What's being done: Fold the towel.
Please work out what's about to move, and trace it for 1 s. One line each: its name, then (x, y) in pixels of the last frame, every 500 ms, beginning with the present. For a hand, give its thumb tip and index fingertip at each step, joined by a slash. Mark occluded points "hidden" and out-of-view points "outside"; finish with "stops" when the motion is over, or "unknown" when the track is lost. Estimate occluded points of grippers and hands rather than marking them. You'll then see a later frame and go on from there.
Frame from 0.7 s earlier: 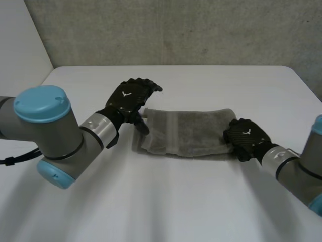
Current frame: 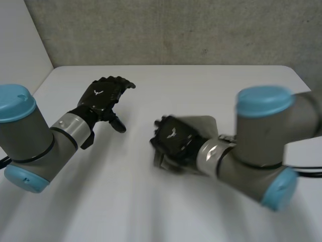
left robot hand: (123, 131)/(134, 87) (146, 124)/(157, 78) (168, 147)/(180, 104)
right robot hand: (163, 159)/(153, 144) (195, 166)/(177, 133) (218, 163)/(205, 120)

